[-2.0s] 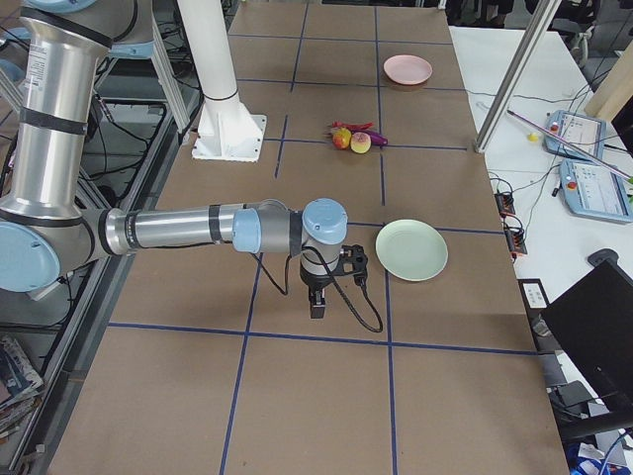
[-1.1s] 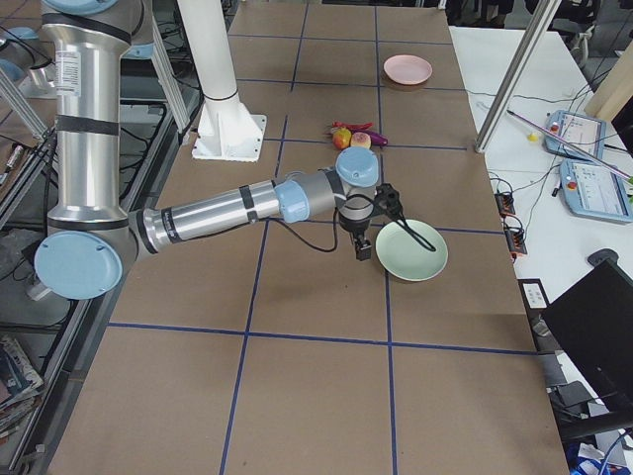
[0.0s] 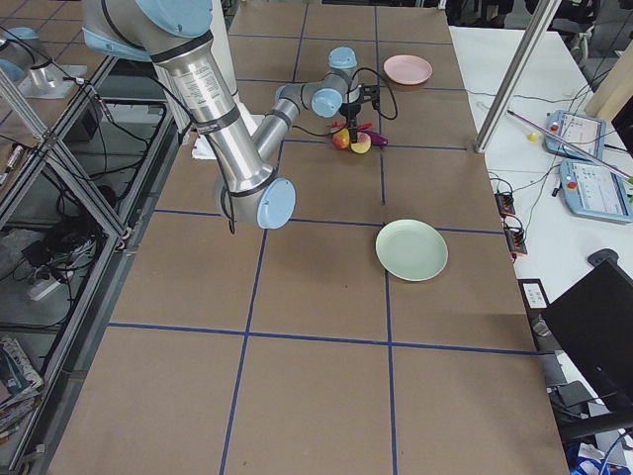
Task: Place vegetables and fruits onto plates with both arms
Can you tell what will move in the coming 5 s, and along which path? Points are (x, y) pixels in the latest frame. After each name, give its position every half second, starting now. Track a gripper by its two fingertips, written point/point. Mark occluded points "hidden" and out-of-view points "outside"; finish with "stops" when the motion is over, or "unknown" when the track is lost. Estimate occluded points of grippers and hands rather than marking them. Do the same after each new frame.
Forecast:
red-yellow pomegranate: (341, 139) (341, 139) (341, 138) (344, 130) (348, 121) (372, 160) (403, 212) (406, 233) (403, 245) stops
robot's right gripper: (351, 122)/(352, 139) (348, 120)/(349, 134) (344, 130)/(345, 143) (343, 130)/(343, 141) (351, 113)/(352, 125) (387, 147)/(393, 161) (407, 208)/(416, 226) (404, 231)/(414, 251) (406, 201)/(416, 224) (391, 143)/(395, 163) (370, 116)/(370, 132)

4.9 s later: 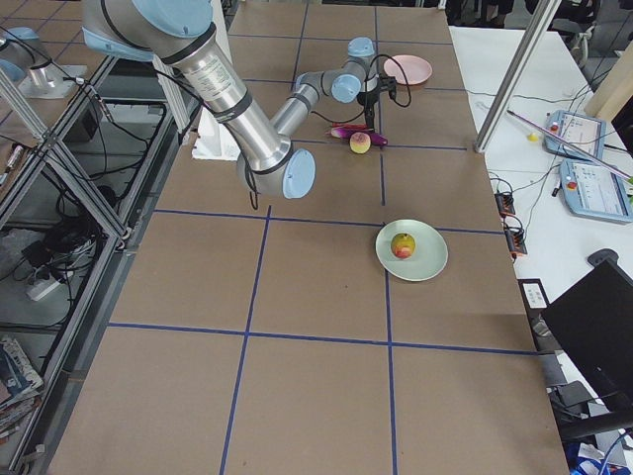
yellow-pink peach: (360, 142) (360, 142) (359, 143) (358, 143) (372, 159) (397, 183) (418, 206) (418, 213) (418, 221) (417, 229) (417, 229)
robot's left gripper: outside/(343, 1) outside/(343, 1) outside/(343, 1) outside/(343, 2) outside/(343, 2) outside/(343, 2) outside/(342, 4) outside/(342, 4) outside/(342, 4) outside/(346, 3) outside
robot's right gripper: (372, 117)/(373, 134) (365, 124)/(365, 138) (359, 135)/(361, 148) (358, 138)/(359, 150) (364, 133)/(366, 144) (397, 148)/(403, 161) (415, 199)/(426, 215) (414, 214)/(428, 233) (417, 215)/(431, 236) (432, 233)/(443, 260) (388, 288)/(393, 321)

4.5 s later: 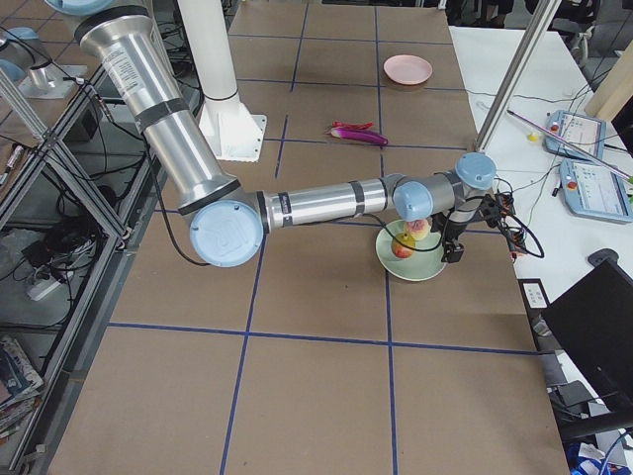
purple eggplant: (359, 136) (359, 136) (359, 136) (359, 136) (359, 136) (359, 136) (359, 136) (364, 130) (383, 110) (395, 94) (402, 80)
robot's left gripper: outside/(345, 3) outside (374, 5)/(370, 13) (360, 53)/(355, 61) (349, 98)/(348, 110) (348, 123)/(348, 133) (346, 127)/(346, 138) (346, 131)/(346, 139) (362, 117)/(363, 121) (392, 76)/(393, 79) (402, 57)/(402, 60)
robot's right gripper: (433, 232)/(443, 259) (389, 287)/(394, 320) (347, 300)/(347, 335) (341, 302)/(340, 337) stops

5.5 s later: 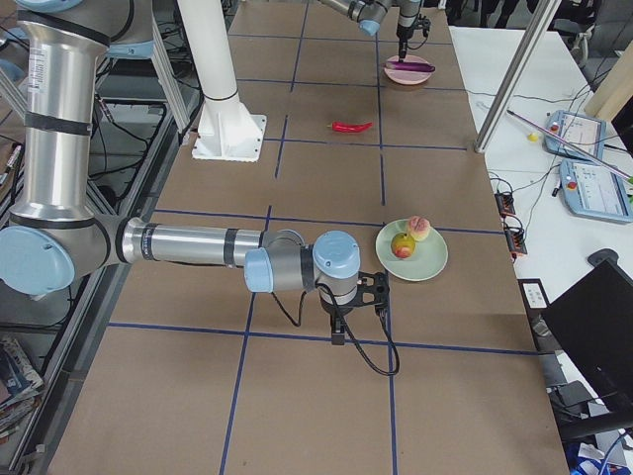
red chili pepper: (351, 127) (351, 127) (351, 127) (351, 127) (351, 127) (359, 121) (371, 113) (386, 96) (401, 79) (408, 73) (408, 73)
robot's left gripper: (397, 58)/(397, 66) (394, 55)/(395, 66) (364, 89)/(366, 102) (337, 116)/(338, 130) (332, 121)/(333, 133) (339, 123)/(339, 127) (361, 103)/(362, 108) (387, 67)/(387, 71) (392, 64)/(391, 69) (395, 43)/(392, 54) (378, 8)/(374, 18)

